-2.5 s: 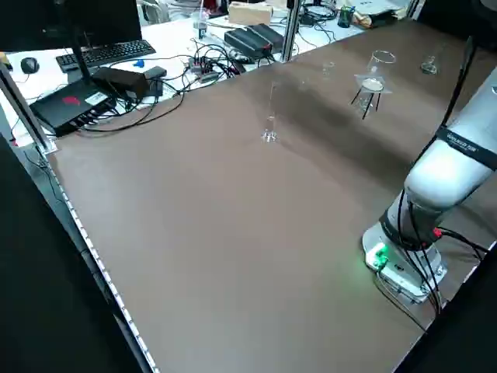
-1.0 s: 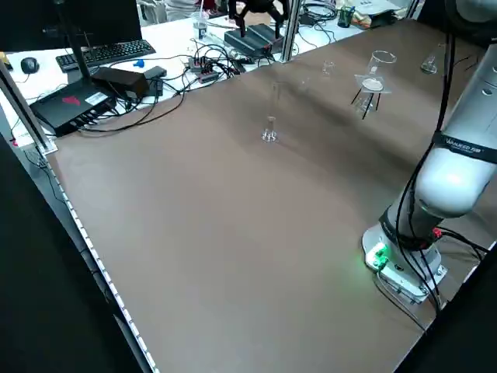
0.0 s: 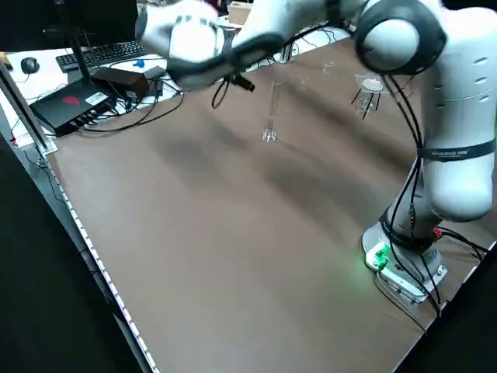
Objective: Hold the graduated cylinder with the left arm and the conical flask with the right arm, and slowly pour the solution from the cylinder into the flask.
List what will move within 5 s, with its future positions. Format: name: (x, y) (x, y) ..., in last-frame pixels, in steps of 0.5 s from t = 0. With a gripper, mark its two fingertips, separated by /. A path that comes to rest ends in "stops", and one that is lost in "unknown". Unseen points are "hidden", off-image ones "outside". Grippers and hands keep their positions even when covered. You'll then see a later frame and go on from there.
glass graduated cylinder: (273, 111) (273, 111) (273, 111) (273, 111) (273, 111) (273, 111) (273, 111) (273, 111) (272, 105) (271, 99) (272, 91)
robot's left gripper: (252, 88)/(234, 78) (258, 112)/(242, 103) (264, 125)/(249, 114) (277, 118)/(264, 106) (284, 115)/(271, 103) (284, 113)/(274, 103) (283, 111)/(277, 104) (279, 104)/(274, 99) (279, 104)/(274, 99) (277, 101)/(272, 97) (279, 80)/(274, 76)
robot's right gripper: outside outside outside outside (444, 5)/(456, 5) (443, 19)/(459, 18) (438, 31)/(454, 30) (436, 46)/(452, 47) (428, 58)/(444, 60) (424, 63)/(439, 66) (424, 64)/(439, 68)

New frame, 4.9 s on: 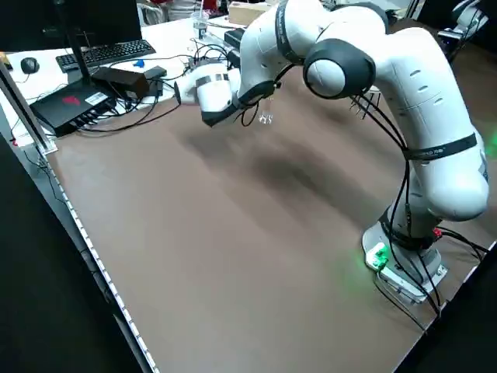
glass graduated cylinder: (270, 93) (281, 73) (293, 60) (307, 57) (321, 54) (336, 54) (344, 55) (352, 56) (356, 58) stops
glass conical flask: hidden hidden hidden hidden (432, 61) (430, 59) (431, 51) (431, 41) (432, 31) (433, 22) (433, 14)
robot's left gripper: (278, 85)/(273, 80) (288, 61)/(283, 57) (306, 48)/(300, 45) (318, 48)/(312, 45) (330, 52)/(324, 49) (344, 52)/(338, 48) (356, 56)/(349, 52) (362, 57)/(355, 54) (365, 58)/(359, 55) (365, 60)/(358, 57) (364, 63)/(358, 59)
robot's right gripper: (424, 64)/(438, 68) (424, 64)/(439, 69) (423, 64)/(439, 69) (421, 66)/(436, 73) (421, 66)/(436, 72) (420, 65)/(434, 71) (418, 57)/(432, 64) (419, 44)/(434, 50) (419, 36)/(435, 40) (420, 27)/(437, 30) (423, 19)/(442, 21)

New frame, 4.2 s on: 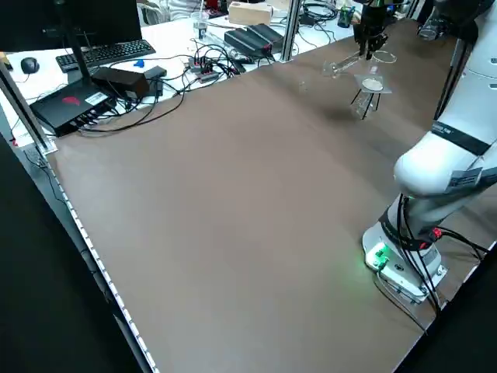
glass conical flask: (433, 26) (433, 19) (433, 12) hidden hidden hidden hidden hidden hidden hidden hidden
robot's right gripper: (420, 32)/(436, 36) (423, 21)/(441, 24) (423, 17)/(442, 18) (422, 12)/(441, 12) (422, 4)/(442, 3) (423, 1)/(444, 0) (420, 3)/(440, 3) (418, 2)/(438, 2) (416, 4)/(437, 4) stops

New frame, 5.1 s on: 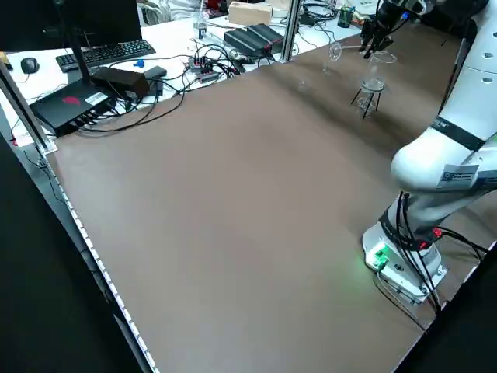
glass graduated cylinder: (360, 51) (361, 51) (351, 49) (341, 47) (330, 45) (305, 60) (288, 74) (283, 89) (278, 100) (276, 108) (274, 112)
robot's left gripper: (364, 58)/(359, 53) (365, 57)/(360, 52) (365, 57)/(358, 53) (360, 47)/(353, 45) (341, 38)/(334, 36) (318, 44)/(313, 40) (298, 62)/(292, 57) (290, 79)/(285, 74) (285, 93)/(280, 89) (284, 104)/(278, 99) (285, 109)/(272, 98)
robot's right gripper: (414, 7)/(435, 7) (410, 10)/(431, 10) (407, 14)/(429, 14) (406, 19)/(427, 18) (404, 22)/(425, 22) (405, 24)/(425, 25) (406, 26)/(425, 29) (405, 28)/(425, 32) (405, 30)/(424, 34) (403, 34)/(422, 39) (403, 37)/(421, 43)

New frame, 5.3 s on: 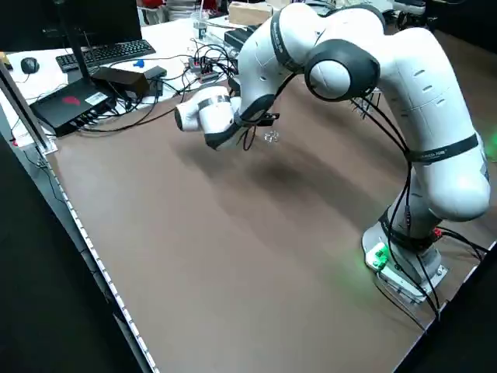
robot's left gripper: (279, 114)/(265, 101) (257, 105)/(243, 89) (272, 55)/(254, 44) (294, 38)/(271, 34) (303, 35)/(275, 36) (309, 31)/(282, 34) (316, 22)/(291, 24) (313, 23)/(289, 26) (311, 17)/(290, 21) (314, 11)/(293, 15) (313, 4)/(293, 11)

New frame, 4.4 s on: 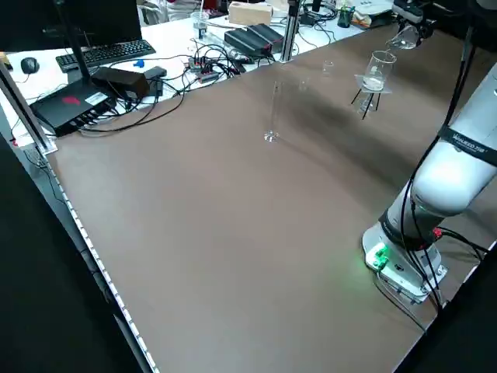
glass conical flask: (404, 39) (404, 36) (404, 34) (404, 30) (405, 17) (412, 12) (419, 6) (420, 15) (420, 25) (419, 38) (419, 48)
robot's right gripper: (402, 33)/(419, 43) (402, 33)/(419, 42) (401, 32)/(419, 39) (400, 30)/(418, 35) (400, 20)/(418, 23) (406, 11)/(425, 13) (413, 8)/(432, 9) (414, 19)/(433, 20) (411, 33)/(428, 34) (409, 45)/(425, 47) (408, 56)/(424, 58)

